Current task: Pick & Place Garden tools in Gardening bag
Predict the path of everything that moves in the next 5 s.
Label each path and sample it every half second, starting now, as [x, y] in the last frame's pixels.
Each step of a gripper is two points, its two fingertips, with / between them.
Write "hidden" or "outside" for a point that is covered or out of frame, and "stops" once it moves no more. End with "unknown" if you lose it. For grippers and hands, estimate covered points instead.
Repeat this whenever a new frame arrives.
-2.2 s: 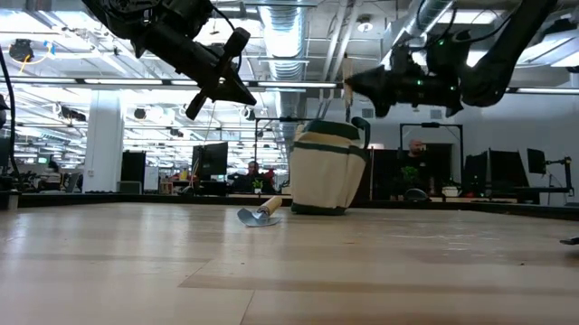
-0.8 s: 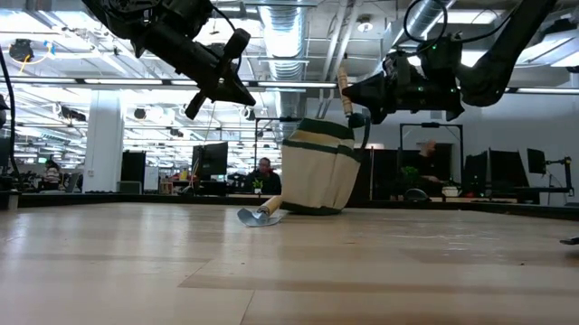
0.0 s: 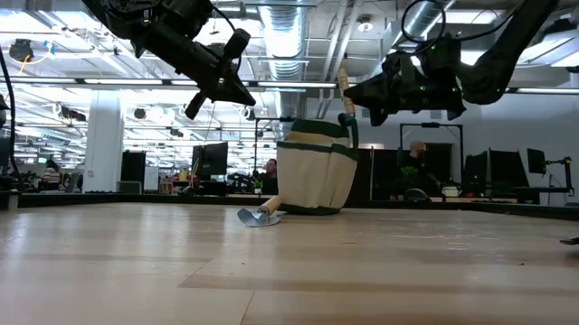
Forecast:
beige and green gardening bag: [317, 166] [315, 166] [315, 166] [311, 166] stops
wooden-handled garden tool: [348, 105] [344, 97] [347, 98] [345, 104] [342, 109] [339, 121] [337, 140] [344, 147] stops
robot's left gripper: [254, 103]/[255, 103] [254, 104]/[255, 103] [254, 103]/[255, 103] [254, 103]/[255, 103] [254, 104]/[255, 103] [254, 103]/[255, 103] [254, 103]/[255, 103] [254, 103]/[255, 103] [254, 103]/[255, 103] [255, 103]/[255, 103] [226, 105]/[226, 105]
robot's right gripper: [342, 93]/[341, 96] [338, 83]/[337, 86] [342, 82]/[341, 85] [338, 93]/[337, 96] [336, 98]/[335, 100] [331, 107]/[331, 110] [327, 127]/[327, 129] [327, 126]/[326, 131] [329, 108]/[328, 116] [335, 94]/[334, 97] [369, 56]/[369, 60]

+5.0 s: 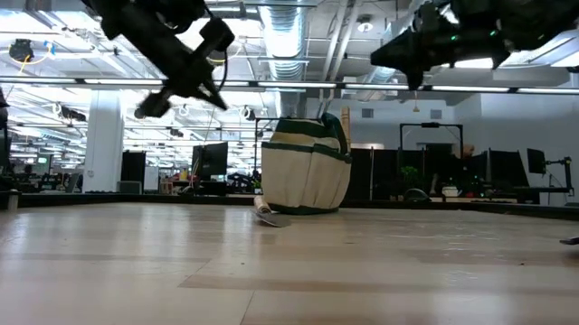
metal trowel with wooden handle: [268, 213] [268, 213] [268, 213] [267, 213] [263, 213] [255, 213] [246, 212] stops
robot's left gripper: [226, 105]/[226, 105] [236, 124]/[244, 116] [225, 188]/[260, 163] [243, 199]/[275, 177] [235, 229]/[267, 211] [244, 227]/[245, 226] [209, 194]/[209, 194] [235, 163]/[236, 162] [217, 60]/[230, 42] [233, 101]/[244, 92] [267, 159]/[282, 149]
robot's right gripper: [369, 56]/[369, 60] [375, 65]/[376, 70] [375, 68]/[376, 77] [375, 69]/[377, 78] [376, 68]/[377, 78] [376, 61]/[376, 73] stops

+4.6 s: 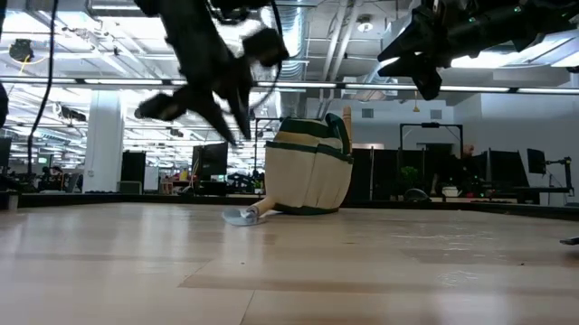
metal trowel with wooden handle: [249, 212] [249, 212] [249, 212] [250, 212] [245, 199] [231, 166] [249, 124] [268, 81] [280, 60] [280, 71] [281, 81]
robot's left gripper: [235, 131]/[246, 124] [284, 150]/[302, 135] [268, 160]/[298, 141] [241, 209]/[274, 203] [237, 215]/[247, 214] [249, 171]/[258, 168] [253, 92]/[260, 86] [274, 39]/[278, 36] [277, 51]/[278, 47] [262, 57]/[262, 54] [282, 65]/[282, 62]
robot's right gripper: [376, 58]/[376, 71] [376, 59]/[377, 72] [384, 63]/[382, 76] [384, 64]/[383, 77] [384, 63]/[383, 77] [384, 63]/[383, 77] [384, 64]/[382, 77] [372, 47]/[372, 59] [371, 53]/[373, 64] [370, 57]/[373, 69] [358, 74]/[362, 86]

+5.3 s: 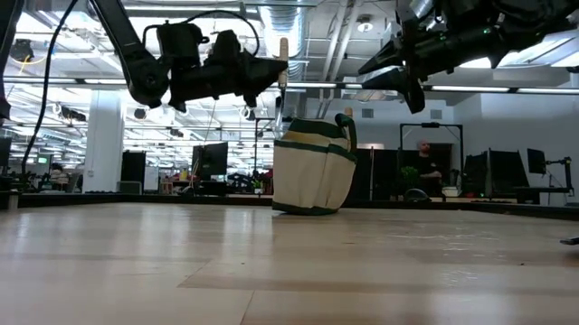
metal trowel with wooden handle: [281, 88] [283, 95] [284, 102] [272, 89] [268, 76] [263, 52] [258, 38] [263, 33] [269, 31] [270, 31] [279, 29]
robot's left gripper: [287, 68]/[286, 65] [292, 83]/[291, 80] [291, 84]/[290, 81] [276, 64]/[276, 60] [274, 67]/[276, 62] [255, 46]/[257, 41] [247, 36]/[248, 31] [248, 35]/[249, 29] [261, 32]/[262, 26] [262, 30]/[263, 24] [266, 30]/[267, 21]
robot's right gripper: [357, 72]/[360, 84] [357, 68]/[359, 81] [357, 67]/[359, 80] [352, 50]/[355, 62] [304, 57]/[312, 67] [281, 42]/[291, 51] [278, 28]/[288, 36] [270, 23]/[280, 32] [271, 28]/[280, 36] [277, 34]/[278, 35] [284, 37]/[284, 37]

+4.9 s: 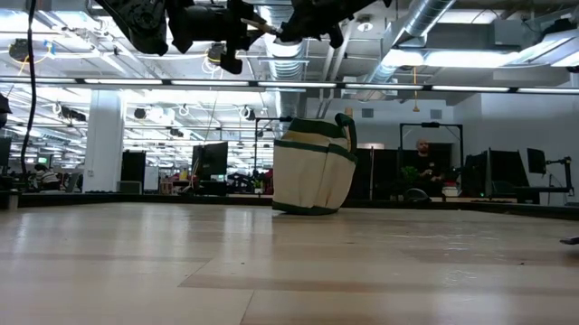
beige and green gardening bag: [315, 166] [315, 166] [315, 166] [313, 166] [302, 165] [293, 165] stops
metal trowel with wooden handle: [271, 31] [320, 29] [391, 58] [418, 87] [380, 107] [356, 116] [350, 105] [345, 97] [346, 103] [346, 114] [346, 123]
robot's left gripper: [264, 30]/[265, 23] [276, 26]/[276, 6] [284, 42]/[285, 23] [283, 44]/[284, 28] [272, 37]/[273, 25] [263, 25]/[263, 14] [247, 103]/[250, 97] [231, 145]/[232, 145] [233, 145]/[233, 144] [245, 158]/[245, 157] [252, 159]/[253, 159]
robot's right gripper: [281, 38]/[281, 38] [321, 31]/[321, 31] [417, 50]/[417, 50] [441, 82]/[441, 82] [385, 92]/[385, 92] [372, 103]/[372, 103] [363, 84]/[363, 84] [362, 82]/[362, 82] [363, 91]/[363, 91] [362, 97]/[362, 97] [360, 106]/[360, 106]

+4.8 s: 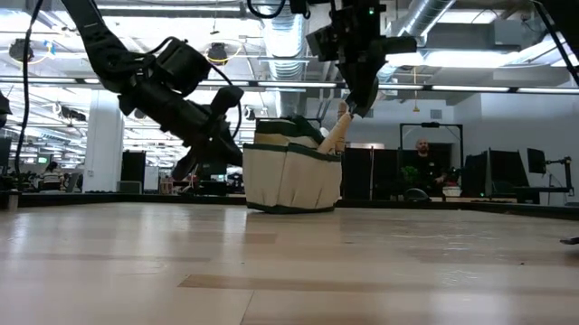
beige and green gardening bag: [291, 165] [294, 166] [295, 166] [296, 166] [296, 166] [296, 166] [296, 166] [296, 166] [296, 166] [321, 167] [330, 167]
wooden-handled garden tool: [340, 142] [339, 142] [340, 143] [340, 144] [340, 144] [340, 144] [340, 144] [340, 144] [340, 144] [350, 144] [353, 144]
metal trowel with wooden handle: [346, 120] [346, 127] [345, 131] [343, 137] [343, 138] [343, 138] [343, 138] [334, 142] [336, 145] [365, 151] [373, 154]
robot's left gripper: [249, 164]/[249, 164] [254, 158]/[254, 158] [257, 155]/[257, 154] [257, 155]/[257, 154] [256, 155]/[256, 155] [255, 156]/[255, 156] [253, 158]/[254, 158] [251, 159]/[251, 159] [241, 174]/[241, 174] [282, 192]/[282, 192] [289, 186]/[289, 185]
robot's right gripper: [360, 106]/[360, 106] [360, 111]/[360, 111] [359, 116]/[359, 115] [351, 117]/[343, 115] [332, 73]/[328, 75] [369, 69]/[371, 69] [378, 114]/[378, 114] [337, 122]/[337, 122] [342, 79]/[342, 79] [403, 59]/[403, 59] [486, 80]/[482, 88]

